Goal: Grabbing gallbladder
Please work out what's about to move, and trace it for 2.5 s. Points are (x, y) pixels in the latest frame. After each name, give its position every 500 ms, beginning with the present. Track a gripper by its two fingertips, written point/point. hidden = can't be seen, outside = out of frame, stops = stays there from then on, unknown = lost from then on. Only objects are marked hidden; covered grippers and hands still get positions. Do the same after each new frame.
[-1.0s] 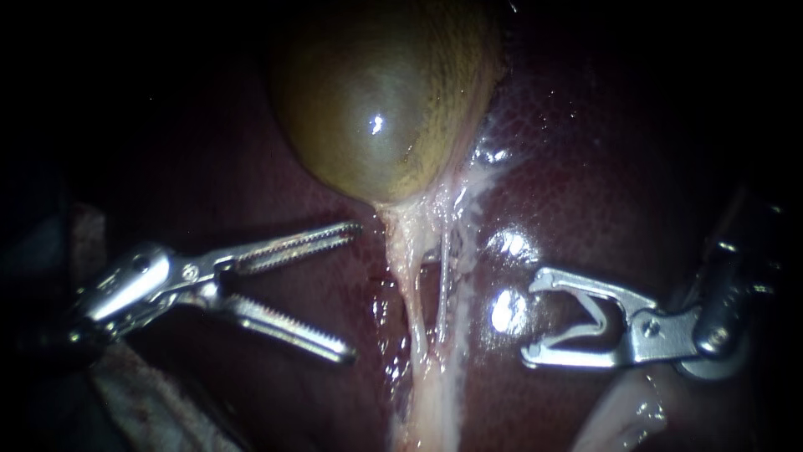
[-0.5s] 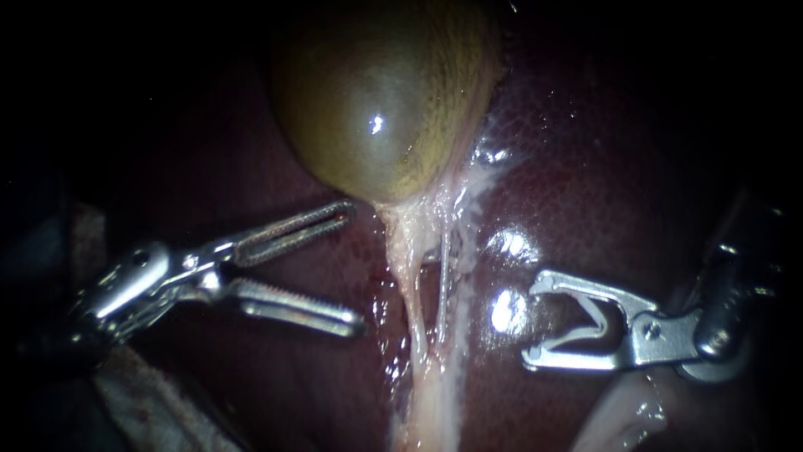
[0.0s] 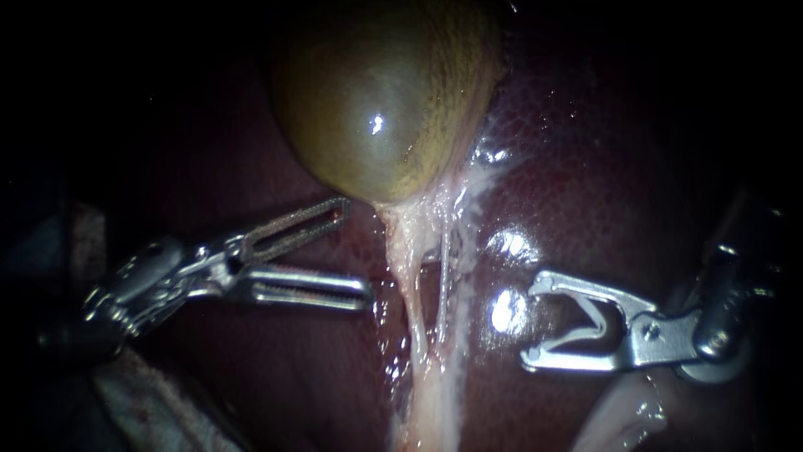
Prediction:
left gripper: (348, 203)/(371, 295) (358, 198)/(394, 260) (383, 215)/(418, 264) (398, 211)/(427, 245) (415, 220)/(421, 225) (415, 219)/(420, 223)

